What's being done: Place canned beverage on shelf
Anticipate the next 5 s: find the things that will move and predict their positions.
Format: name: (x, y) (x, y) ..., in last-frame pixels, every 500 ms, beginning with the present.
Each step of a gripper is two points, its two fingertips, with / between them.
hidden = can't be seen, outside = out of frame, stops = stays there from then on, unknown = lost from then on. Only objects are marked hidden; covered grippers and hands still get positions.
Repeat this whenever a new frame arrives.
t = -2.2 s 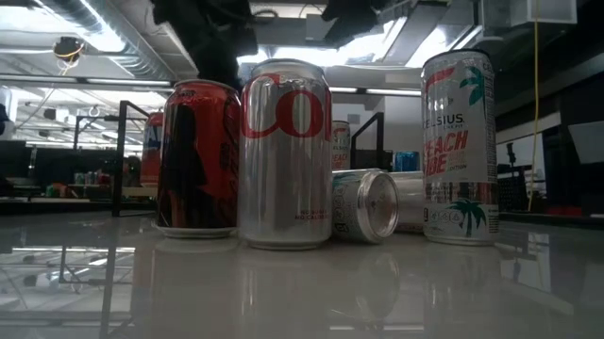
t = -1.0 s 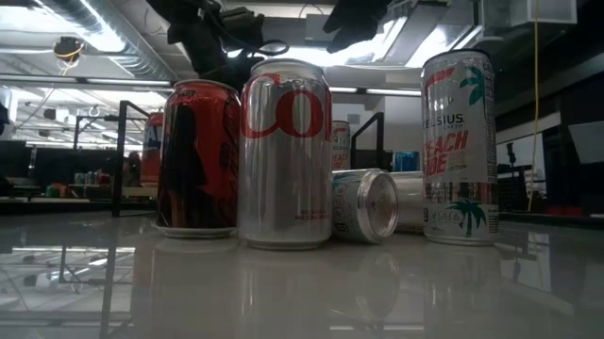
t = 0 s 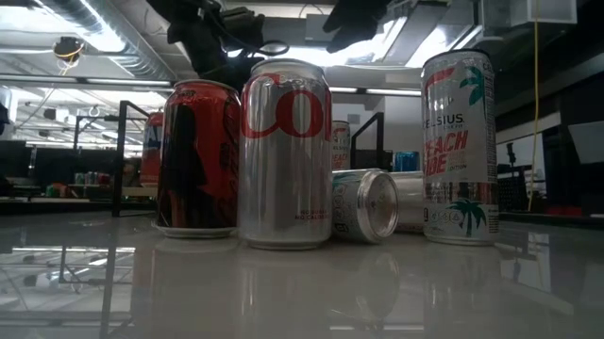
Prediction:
robot's left gripper: (248, 143)/(247, 137) (238, 120)/(236, 112) (203, 101)/(200, 87) (198, 93)/(193, 76) stops
robot's right gripper: (325, 30)/(329, 51) (313, 19)/(314, 34) (280, 11)/(281, 24) (254, 74)/(254, 80) (244, 96)/(243, 103) (242, 108)/(241, 115) (242, 110)/(241, 117) (243, 116)/(244, 121) (243, 118)/(244, 121) (253, 106)/(256, 110) (274, 118)/(278, 121)

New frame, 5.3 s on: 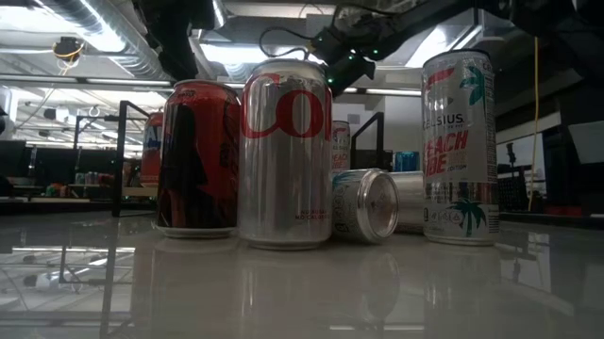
robot's right gripper: (280, 121)/(285, 124) (285, 125)/(289, 128) (294, 106)/(298, 110) (294, 105)/(298, 108) (293, 115)/(298, 118) (291, 130)/(296, 132) (292, 134)/(298, 136) (293, 134)/(299, 136) (292, 134)/(298, 135) (290, 118)/(296, 121) (296, 88)/(299, 90)

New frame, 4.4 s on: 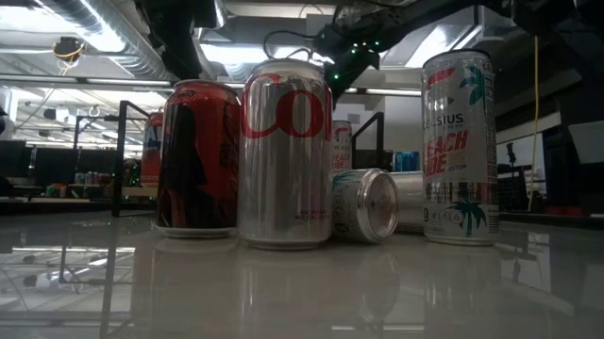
robot's right gripper: (291, 122)/(297, 125) (294, 96)/(298, 97) (295, 94)/(297, 97) (287, 124)/(289, 126) (289, 126)/(292, 127) (290, 133)/(292, 134) (290, 133)/(292, 134) (296, 137)/(297, 138) (302, 137)/(304, 138) stops

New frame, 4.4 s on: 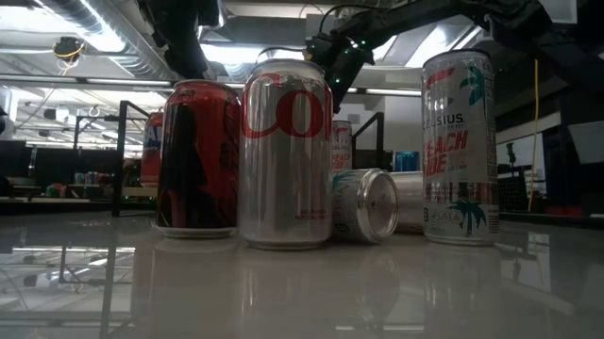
robot's left gripper: (206, 89)/(206, 71) (206, 89)/(206, 71) (206, 89)/(206, 71) (206, 89)/(206, 71) (206, 89)/(206, 71) (206, 89)/(206, 71) (218, 81)/(218, 63) (243, 70)/(242, 49) (256, 93)/(258, 77) (258, 104)/(262, 91) (258, 104)/(262, 91)
robot's right gripper: (304, 138)/(305, 139) (303, 138)/(305, 138) (303, 138)/(305, 138) (304, 138)/(305, 138) (305, 141)/(307, 141) (305, 114)/(308, 114) (345, 70)/(347, 77) (404, 60)/(399, 75) (409, 114)/(408, 119) (395, 147)/(395, 143) (402, 157)/(403, 154)

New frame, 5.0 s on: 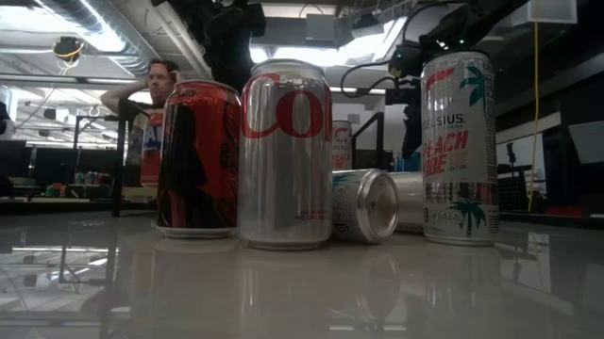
blue slim beverage can: (407, 179) (407, 179) (408, 179) (409, 179) (406, 137) (404, 94) hidden hidden hidden hidden hidden
robot's left gripper: (258, 104)/(262, 91) (257, 104)/(262, 91) (257, 104)/(263, 91) (257, 104)/(263, 91) (257, 103)/(262, 90) (257, 104)/(262, 90) (253, 106)/(258, 93) (250, 108)/(251, 97) (251, 108)/(252, 97) (251, 108)/(252, 97) (254, 103)/(251, 91)
robot's right gripper: (402, 157)/(403, 154) (403, 158)/(398, 153) (408, 170)/(399, 165) (407, 169)/(401, 165) (416, 146)/(412, 145) (405, 78)/(404, 78) (378, 28)/(375, 31) (339, 50)/(335, 52) (319, 99)/(314, 99) (312, 124)/(307, 123) (312, 131)/(307, 131)

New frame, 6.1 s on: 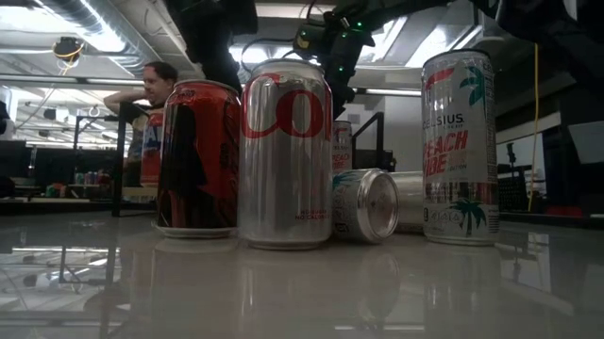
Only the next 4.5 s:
robot's left gripper: (244, 106)/(240, 93) (244, 106)/(240, 93) (245, 105)/(241, 92) (245, 105)/(241, 92) (245, 105)/(241, 92) (245, 105)/(241, 92) (245, 105)/(241, 92) (246, 105)/(243, 91) (254, 100)/(254, 85) (284, 69)/(287, 43)
robot's right gripper: (312, 138)/(308, 137) (312, 138)/(308, 137) (312, 138)/(308, 137) (311, 137)/(307, 137) (312, 137)/(307, 137) (314, 139)/(306, 139) (313, 136)/(305, 135) (329, 85)/(319, 83) (412, 4)/(399, 24) (471, 23)/(453, 39)

